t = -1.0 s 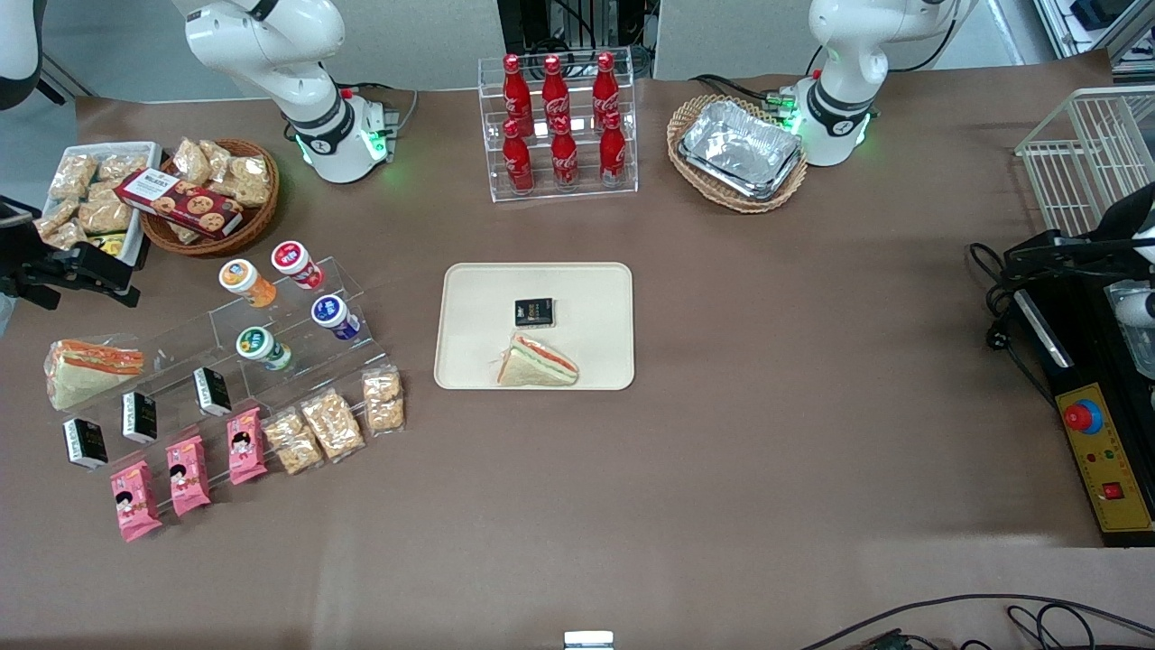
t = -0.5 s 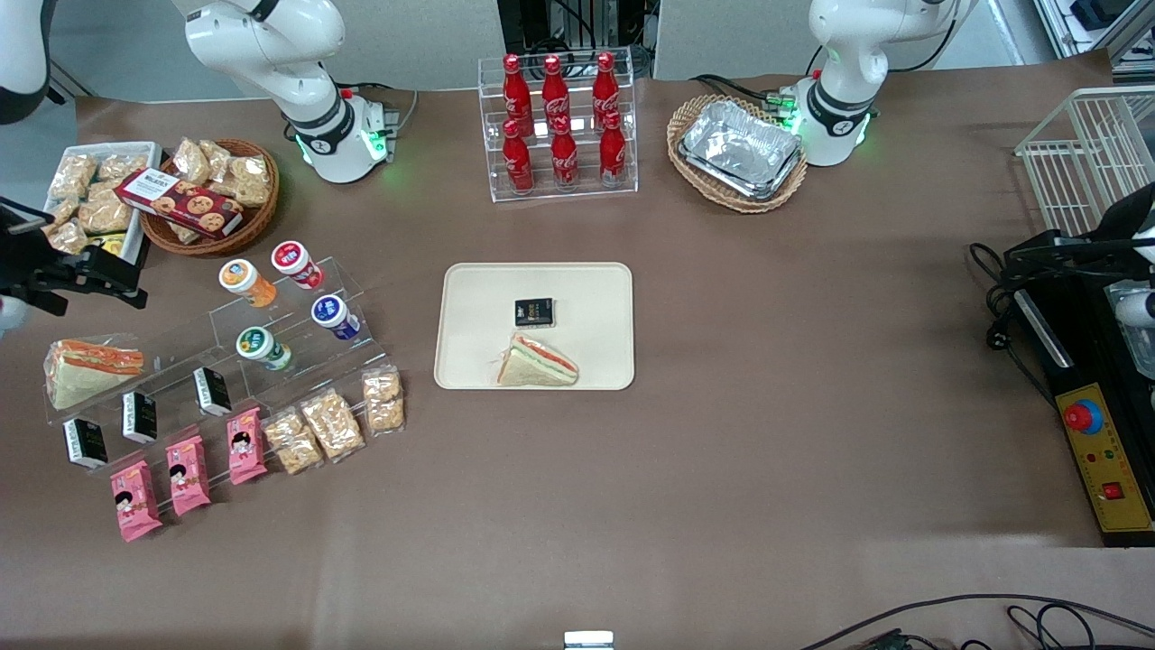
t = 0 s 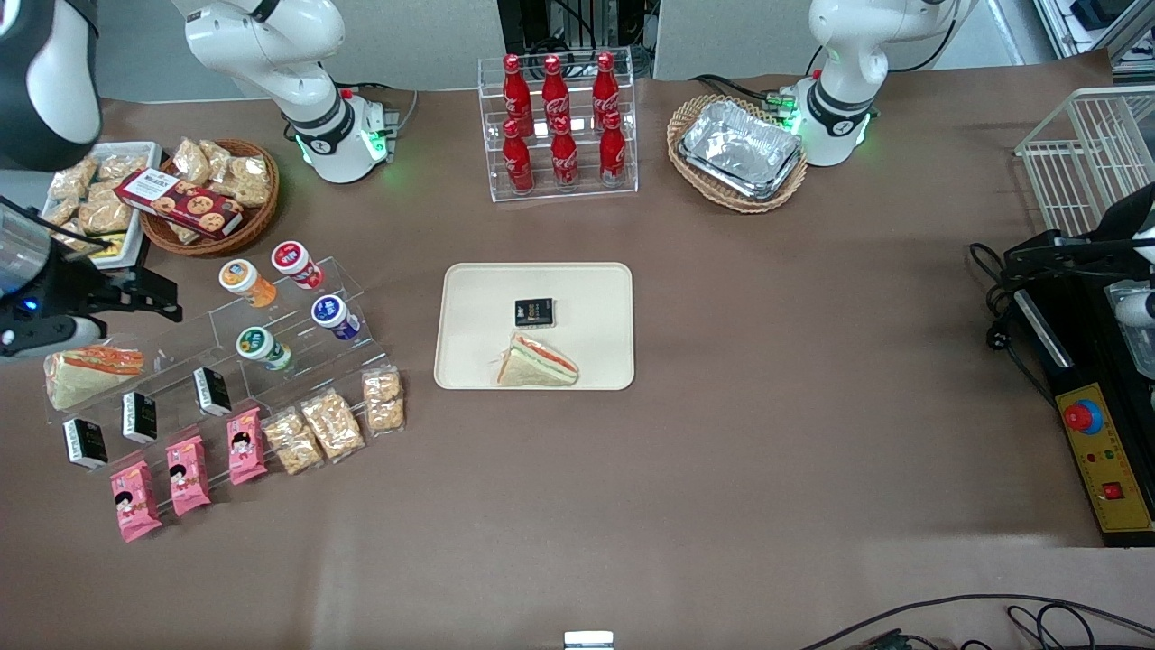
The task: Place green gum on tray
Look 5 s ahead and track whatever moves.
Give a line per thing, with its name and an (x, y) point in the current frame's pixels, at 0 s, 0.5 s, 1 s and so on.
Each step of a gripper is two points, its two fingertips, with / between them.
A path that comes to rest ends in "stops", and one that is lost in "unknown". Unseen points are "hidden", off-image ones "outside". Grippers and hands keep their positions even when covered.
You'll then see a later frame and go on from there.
green-lidded gum bottle: (263, 347) (263, 347) (263, 347) (263, 347) (263, 347) (263, 347) (255, 346) (221, 343) (186, 310) (222, 285) (384, 254)
gripper: (111, 332)/(179, 317) (162, 353)/(224, 339) (198, 354)/(254, 340) (220, 357)/(273, 344) (238, 358)/(289, 346) (239, 356)/(283, 346) (250, 358)/(277, 352) (209, 355)/(236, 349) (168, 310)/(198, 302) (220, 285)/(252, 277) (379, 246)/(410, 246)

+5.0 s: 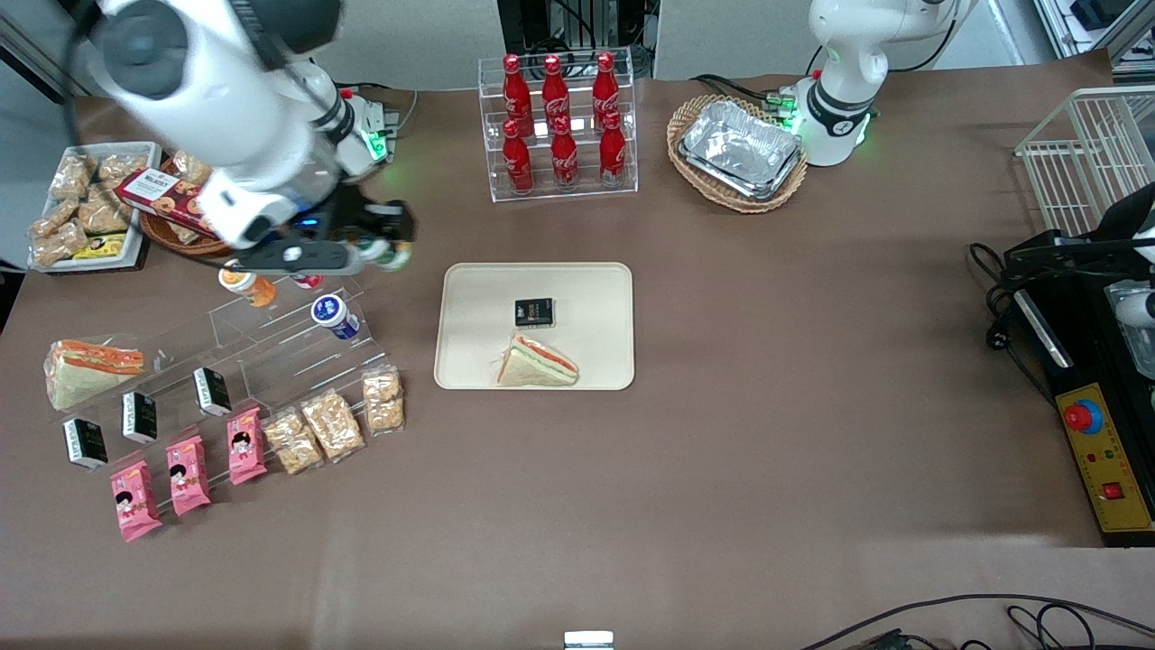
green-lidded gum bottle: (379, 251) (446, 291) (460, 294) (453, 289) (461, 290) (468, 290) stops
gripper: (371, 246)/(402, 246) (435, 287)/(463, 289) (450, 293)/(474, 294) (442, 291)/(464, 292) (463, 292)/(484, 294) (462, 290)/(493, 294) (452, 295)/(494, 301) (431, 291)/(476, 299) (378, 265)/(433, 272) (305, 263)/(368, 259) (176, 306)/(239, 302)

